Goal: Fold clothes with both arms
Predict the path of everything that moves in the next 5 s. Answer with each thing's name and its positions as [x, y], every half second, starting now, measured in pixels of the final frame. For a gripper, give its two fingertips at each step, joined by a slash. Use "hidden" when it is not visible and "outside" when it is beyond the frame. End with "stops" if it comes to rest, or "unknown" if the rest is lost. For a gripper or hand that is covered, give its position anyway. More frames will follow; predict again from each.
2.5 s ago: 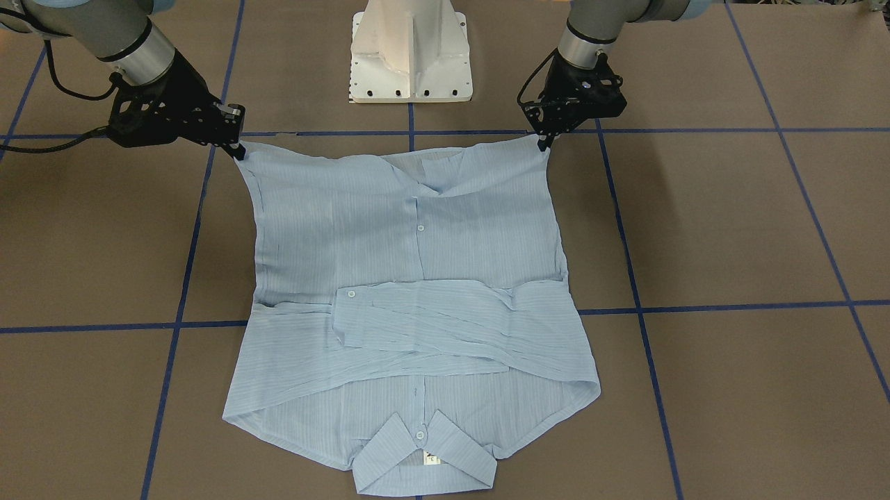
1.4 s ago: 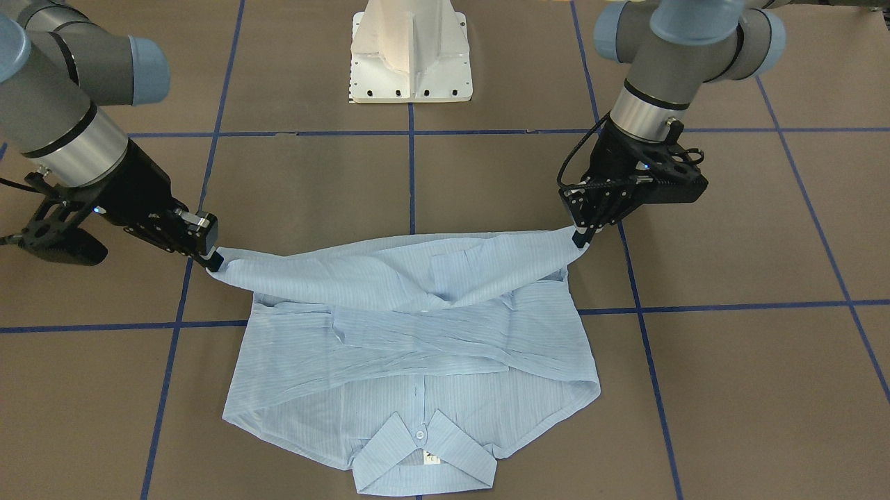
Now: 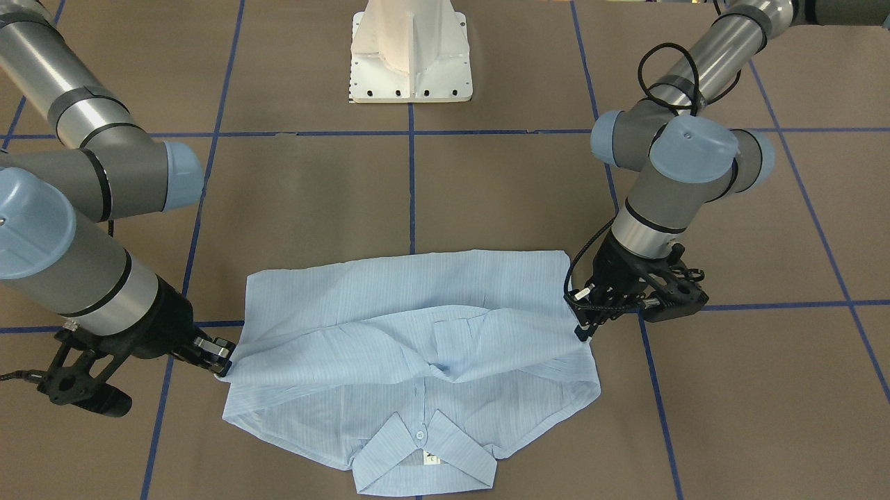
light blue shirt: [413, 357] [413, 357] [413, 357] [413, 357] [413, 357] [413, 357] [413, 357] [413, 357] [409, 354] [369, 325] [324, 262]
robot's left gripper: [581, 337]/[581, 337] [596, 339]/[578, 343] [623, 330]/[577, 339] [615, 302]/[570, 312] [612, 295]/[567, 304] [611, 294]/[566, 303] [615, 293]/[570, 303] [616, 293]/[571, 302] [616, 292]/[572, 301] [621, 285]/[579, 293] [625, 273]/[583, 280]
robot's right gripper: [225, 369]/[225, 369] [234, 370]/[232, 369] [245, 360]/[204, 350] [270, 287]/[220, 281] [285, 273]/[238, 269] [279, 277]/[241, 275] [273, 281]/[243, 279] [271, 282]/[246, 281] [256, 280]/[256, 280] [219, 220]/[219, 220] [210, 118]/[210, 118]

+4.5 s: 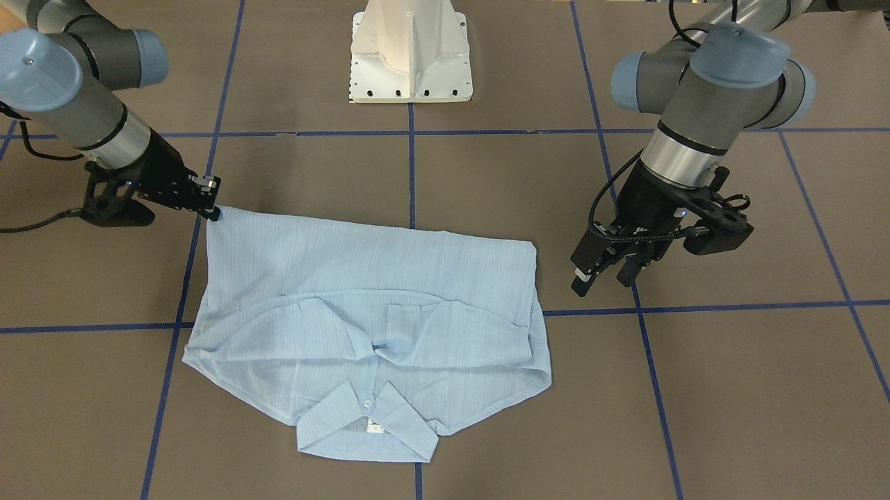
light blue shirt: [369, 325] [324, 262] [294, 213] [292, 189] [292, 189] [292, 189] [292, 189] [292, 189] [295, 191] [325, 218] [355, 244]
robot's left gripper: [621, 285]/[579, 293] [625, 273]/[583, 280] [622, 269]/[581, 275] [581, 248]/[537, 252] [501, 206]/[458, 211] [463, 193]/[425, 199] [459, 199]/[426, 205] [458, 203]/[428, 209] [446, 208]/[434, 210] [444, 212]/[444, 212] [500, 287]/[500, 287]
robot's right gripper: [219, 220]/[219, 220] [210, 118]/[210, 118] [237, 42]/[236, 42] [288, 34]/[264, 42] [302, 78]/[258, 94] [293, 95]/[248, 111] [291, 98]/[246, 114] [290, 99]/[245, 115] [289, 101]/[244, 116] [287, 104]/[242, 119] [287, 109]/[241, 124]

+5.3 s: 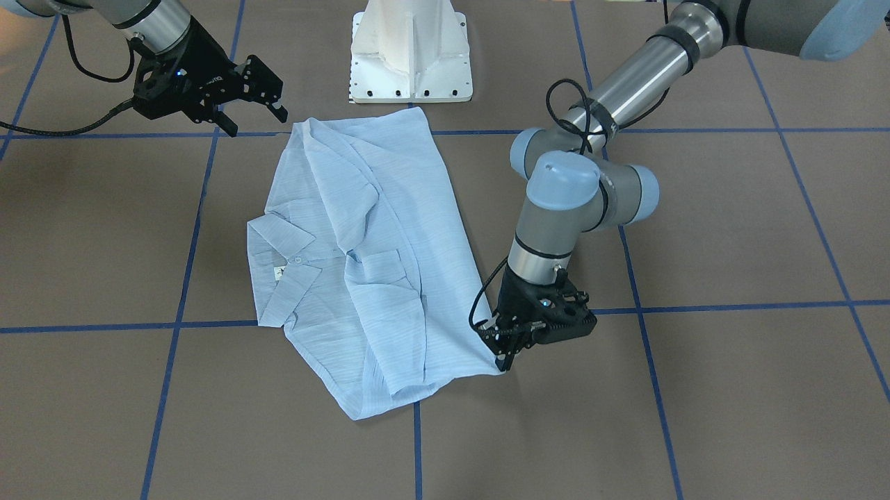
light blue shirt: [374, 261] [398, 300] stops
robot's left gripper: [503, 364]/[502, 364] [524, 425]/[524, 426] [516, 432]/[515, 432] [511, 434]/[510, 434] [533, 431]/[493, 436] [569, 382]/[519, 382] [595, 342]/[547, 340] [596, 337]/[549, 335] [594, 336]/[547, 334] [592, 335]/[544, 333] [585, 333]/[539, 333]
robot's right gripper: [285, 120]/[239, 133] [292, 130]/[245, 143] [293, 132]/[246, 145] [295, 132]/[248, 145] [313, 133]/[266, 148] [360, 146]/[313, 163] [397, 152]/[352, 169] [400, 166]/[358, 183] [395, 167]/[355, 183] [389, 173]/[350, 188] [374, 184]/[333, 199]

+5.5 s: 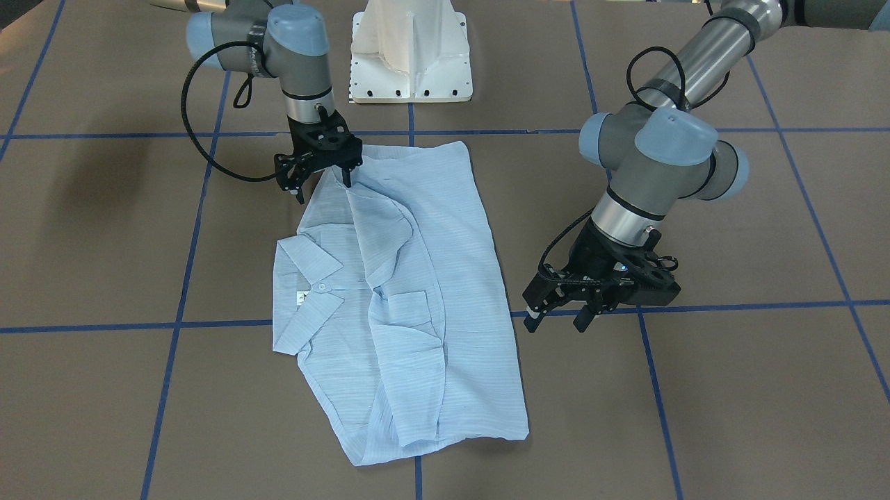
robot's right gripper: [346, 187]/[304, 202] [328, 184]/[284, 200] [336, 180]/[293, 196] [352, 173]/[310, 190] [371, 180]/[328, 198] [397, 202]/[358, 220] [398, 207]/[365, 223] [392, 211]/[375, 219] [392, 208]/[381, 214] [374, 209]/[374, 209] [334, 217]/[334, 217]

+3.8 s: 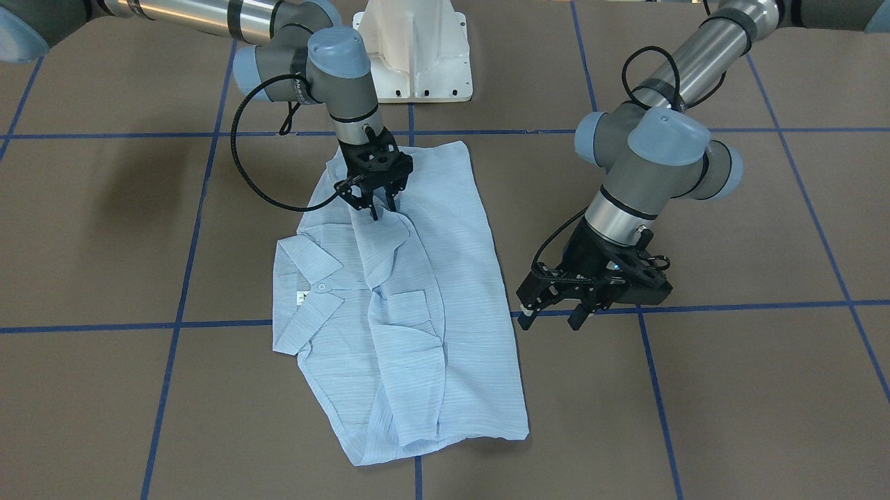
robot's right gripper: [392, 210]/[379, 216] [387, 209]/[386, 209] [344, 213]/[344, 213] [313, 228]/[313, 228] [301, 237]/[289, 241] [356, 234]/[308, 250] [417, 279]/[366, 298] [424, 307]/[393, 319] [417, 307]/[400, 314] [408, 312]/[408, 312] [365, 342]/[365, 342]

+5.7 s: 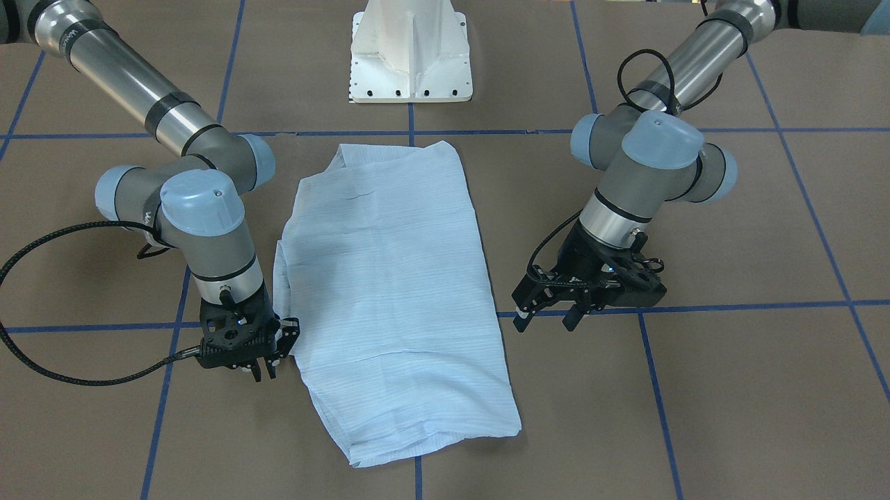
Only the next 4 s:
robot's left gripper: [565, 328]/[519, 328] [562, 324]/[516, 323] [532, 261]/[489, 261] [478, 182]/[443, 186] [465, 158]/[435, 165] [457, 145]/[432, 152] [446, 148]/[438, 150] [459, 153]/[437, 159] [464, 148]/[431, 157]
robot's right gripper: [270, 375]/[262, 377] [309, 360]/[259, 374] [339, 314]/[284, 331] [336, 244]/[283, 256] [334, 203]/[281, 211] stops

